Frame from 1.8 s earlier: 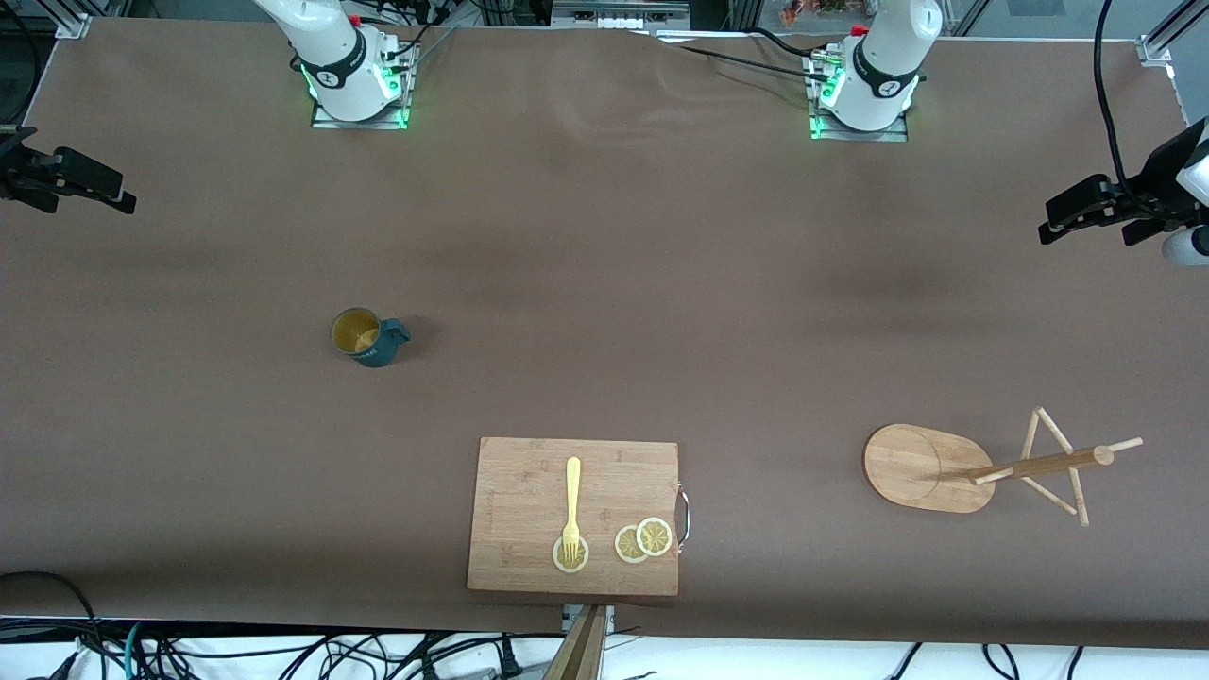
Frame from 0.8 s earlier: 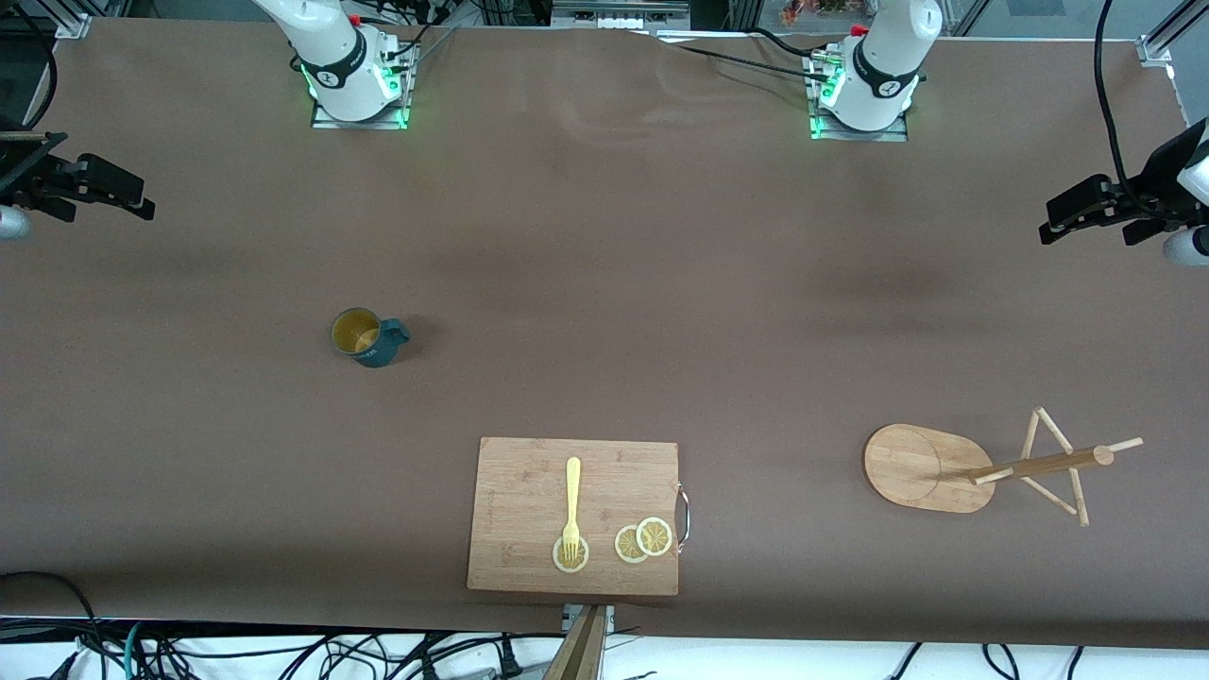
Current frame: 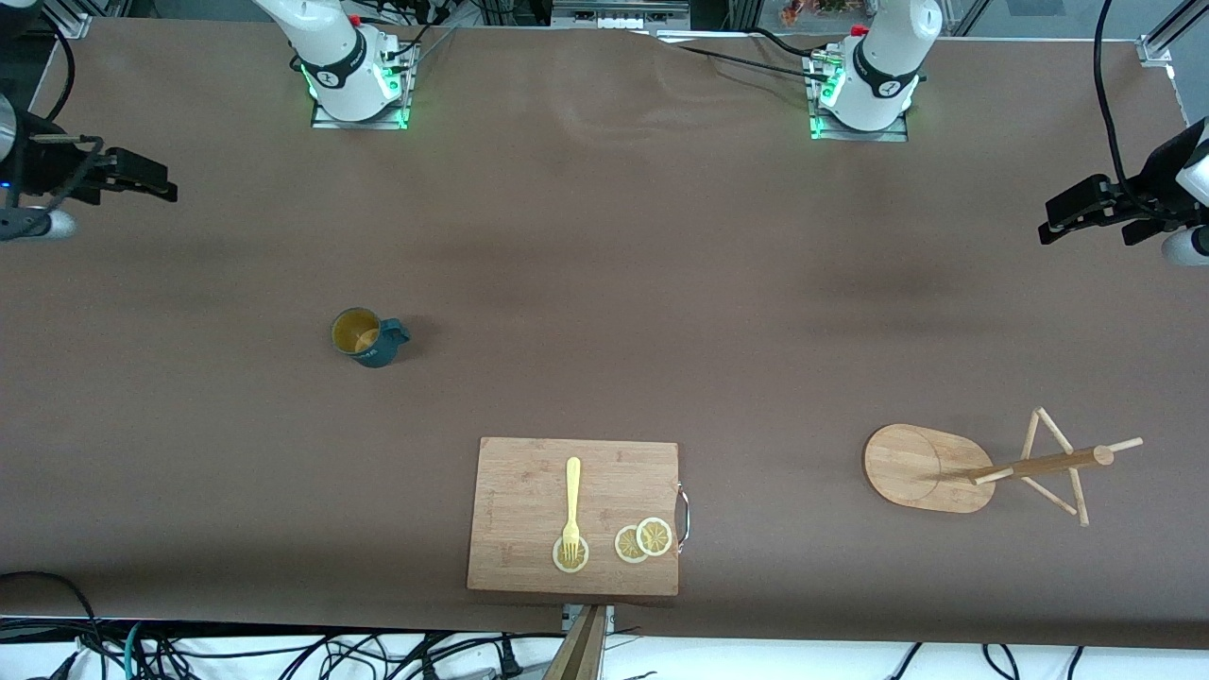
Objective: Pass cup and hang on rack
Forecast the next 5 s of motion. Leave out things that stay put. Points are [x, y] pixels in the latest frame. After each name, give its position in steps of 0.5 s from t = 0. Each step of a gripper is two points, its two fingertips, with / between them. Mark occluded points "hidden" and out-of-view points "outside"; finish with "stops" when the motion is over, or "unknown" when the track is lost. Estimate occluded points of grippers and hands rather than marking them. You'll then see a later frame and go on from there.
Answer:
teal cup with yellow inside: [368, 338] [368, 338] [368, 338] [368, 338] [370, 336] [395, 326] [512, 318] [629, 310] [646, 310] stops
robot's left gripper: [1044, 235]/[1121, 236] [1044, 235]/[1121, 236] [1044, 235]/[1121, 236] [1044, 235]/[1121, 236] [1044, 235]/[1121, 236] [1044, 235]/[1121, 236] [1044, 235]/[1121, 236] [1043, 235]/[1120, 236] [1042, 235]/[1119, 236] [1036, 250]/[1111, 251] [966, 272]/[1027, 276]
robot's right gripper: [102, 196]/[172, 194] [162, 221]/[227, 227] [269, 308]/[323, 310] [301, 325]/[352, 324] [330, 339]/[355, 336] [344, 327]/[346, 327] [410, 321]/[412, 321] [596, 310]/[598, 310] [615, 307]/[626, 308] [594, 305]/[642, 311] [440, 257]/[504, 269]

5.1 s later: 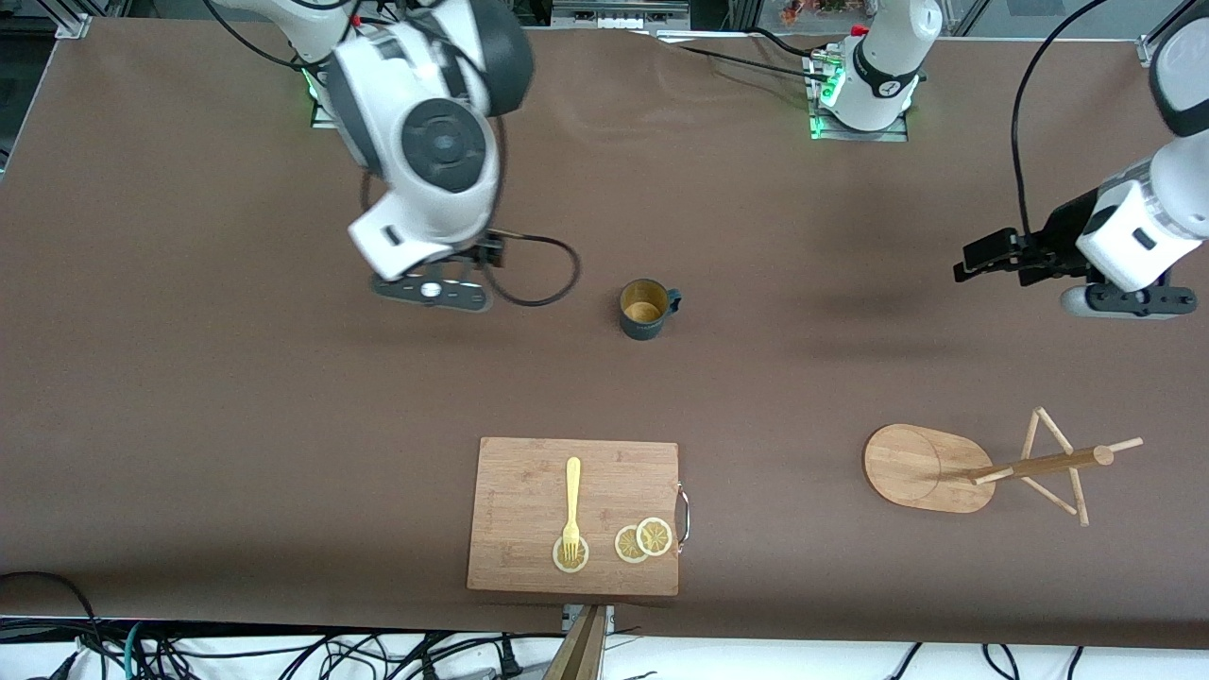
robot's left gripper: [959, 273]/[1019, 277] [921, 278]/[977, 281] [804, 275]/[859, 291] [729, 258]/[777, 280] [718, 274]/[751, 310] [695, 268]/[713, 316] [694, 265]/[698, 316] [685, 280]/[684, 328] [677, 283]/[675, 330] [670, 283]/[667, 322] [664, 293]/[662, 323]
robot's right gripper: [411, 251]/[477, 263] [212, 248]/[291, 260] [105, 264]/[175, 262] [117, 232]/[186, 224] [68, 213]/[145, 212] [73, 205]/[146, 205] [78, 200]/[151, 200] stops

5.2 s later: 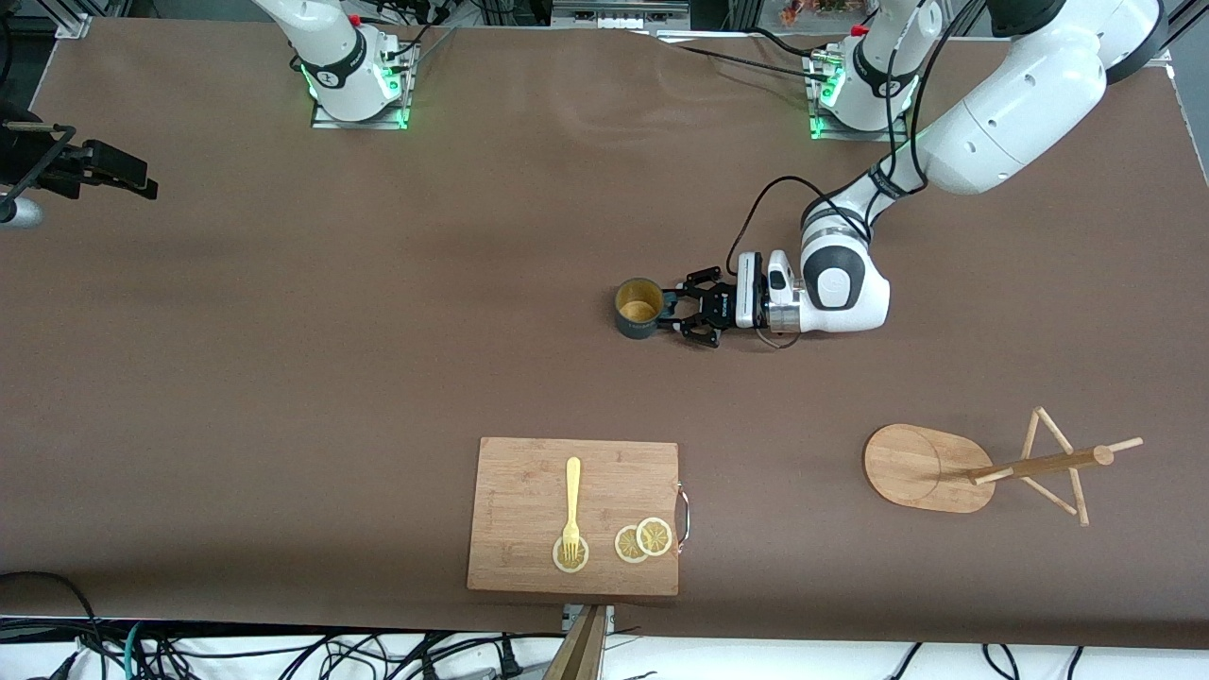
teal cup with yellow inside: [640, 308] [647, 316] [653, 325] [680, 337] [765, 334] [867, 328] [929, 314] [979, 327] [1000, 345] [1011, 364] [1025, 379]
robot's left gripper: [662, 295]/[659, 322] [659, 305]/[658, 316] [667, 314]/[667, 325] [699, 331]/[700, 342] [783, 320]/[784, 332] [901, 309]/[900, 321] [959, 291]/[954, 300] [1021, 309]/[1012, 313] [1031, 327]/[1021, 328] [1043, 348]/[1032, 347] [1060, 362]/[1049, 361]

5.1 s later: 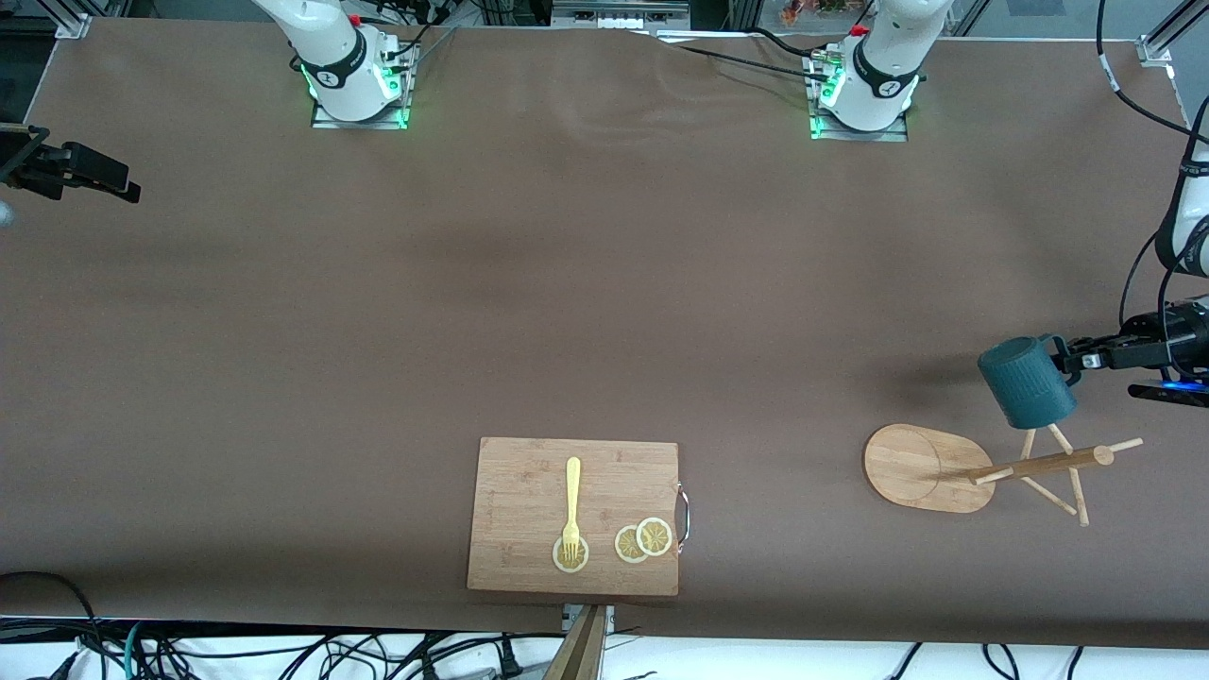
teal cup with yellow inside: [1028, 382] [1036, 404] [1044, 417] [1045, 419] [1042, 420] [1033, 421] stops
robot's left gripper: [1063, 366]/[1051, 365] [1070, 391]/[1058, 390] [1078, 403]/[1066, 401] [1077, 404]/[1065, 402] [1076, 404]/[1064, 402] [1094, 409]/[1063, 406] [1109, 402]/[1060, 399] [1121, 368]/[1085, 376] [1182, 301]/[1165, 322] [1207, 238]/outside [1181, 212]/outside

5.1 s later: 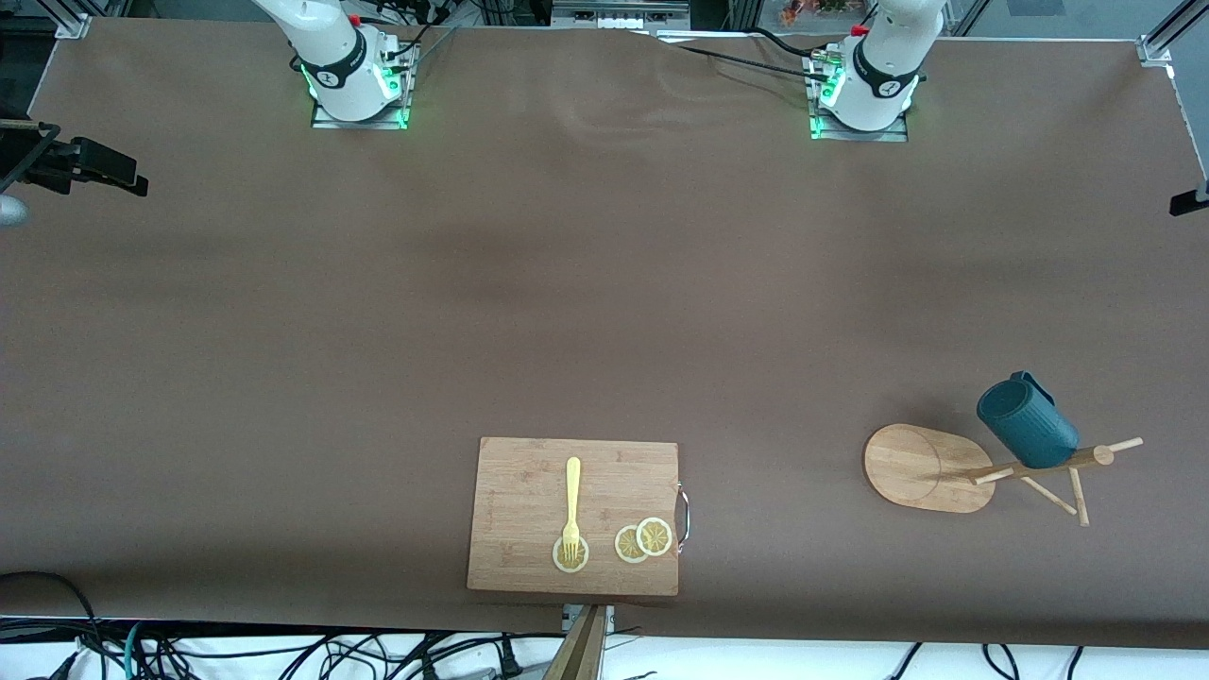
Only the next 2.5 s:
robot's left gripper: [1174, 209]/outside [1063, 195]/[1143, 217] [1058, 202]/[1139, 211] [1043, 221]/[1118, 229] [1020, 232]/[1092, 236] [1014, 209]/[1087, 214]

